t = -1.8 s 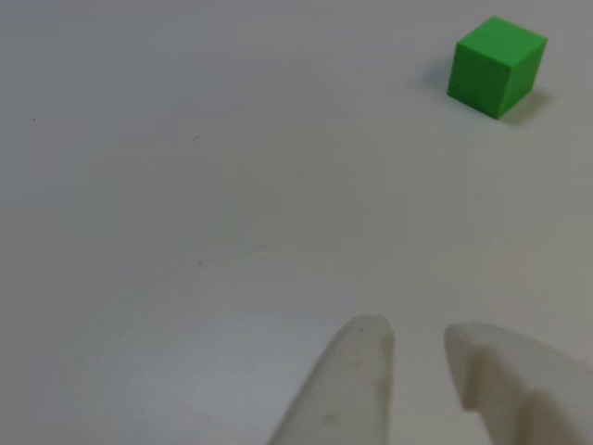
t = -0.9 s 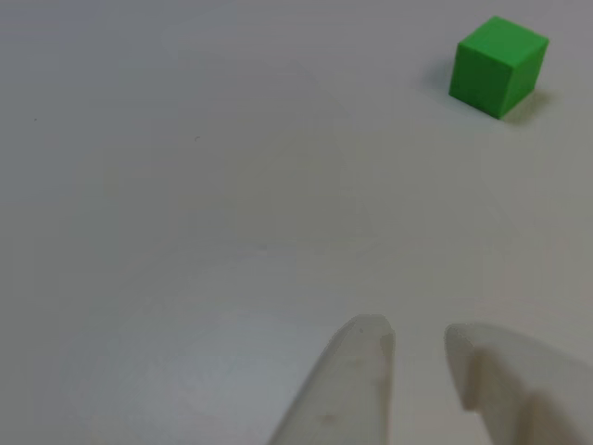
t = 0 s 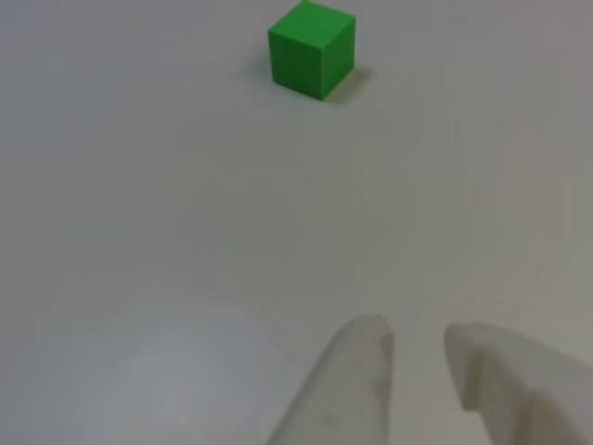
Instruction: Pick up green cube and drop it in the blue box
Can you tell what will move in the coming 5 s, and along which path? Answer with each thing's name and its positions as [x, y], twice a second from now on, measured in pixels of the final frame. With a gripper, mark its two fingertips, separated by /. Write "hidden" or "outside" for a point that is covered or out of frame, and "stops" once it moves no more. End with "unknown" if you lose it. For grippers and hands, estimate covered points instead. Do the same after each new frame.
green cube: [312, 49] [332, 41] [340, 111] [345, 201] [350, 290] [425, 271] [433, 233] [442, 196] [445, 173] [443, 224] [437, 316]
white robot gripper: [376, 319]/[456, 328] [376, 319]/[456, 328] [376, 319]/[456, 328] [376, 319]/[456, 328] [376, 319]/[456, 328] [376, 319]/[456, 328] [376, 319]/[456, 328] [376, 319]/[456, 328] [376, 319]/[456, 328] [376, 319]/[458, 328] [376, 319]/[475, 332]

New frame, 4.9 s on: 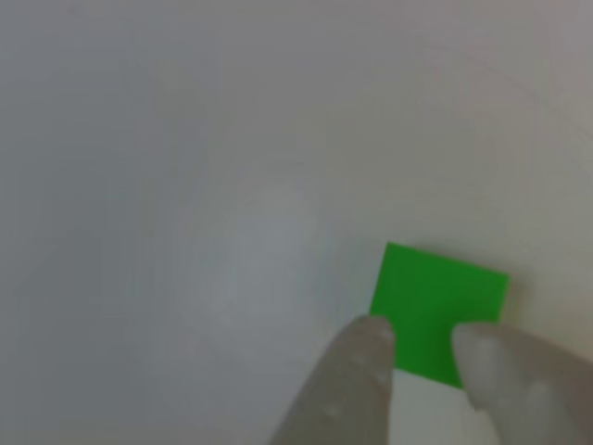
green cube: [436, 316] [441, 313] [447, 311] [541, 247] [579, 340] [589, 409] [575, 396] [570, 387] [563, 376] [563, 375] [562, 369]
white robot gripper: [376, 319]/[462, 327] [376, 319]/[528, 349] [376, 319]/[591, 371] [376, 319]/[591, 380] [376, 319]/[591, 380] [376, 319]/[591, 380] [376, 319]/[591, 380] [376, 319]/[591, 380] [376, 319]/[591, 380] [376, 319]/[591, 379] [376, 319]/[591, 371]

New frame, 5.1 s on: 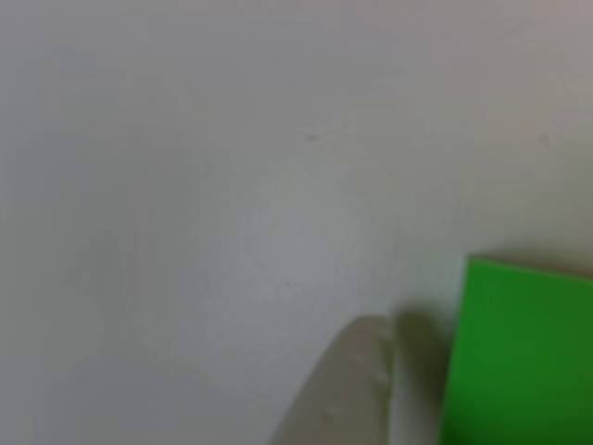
green cube: [562, 370] [508, 373] stops
white robot gripper: [376, 319]/[591, 366] [376, 319]/[584, 338] [373, 319]/[570, 336] stops

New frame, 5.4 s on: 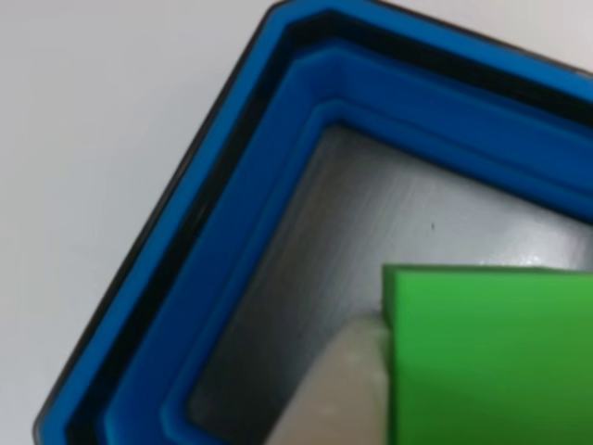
green cube: [503, 374] [503, 374] [433, 324] [325, 238] [317, 206] [309, 92] [383, 104] [426, 75] hidden hidden hidden
white robot gripper: [373, 319]/[570, 336] [373, 319]/[570, 336] [375, 319]/[579, 344] [376, 319]/[591, 358] [376, 319]/[591, 361] [376, 319]/[591, 362] [376, 319]/[591, 356] [376, 319]/[489, 335] [376, 319]/[448, 329] stops

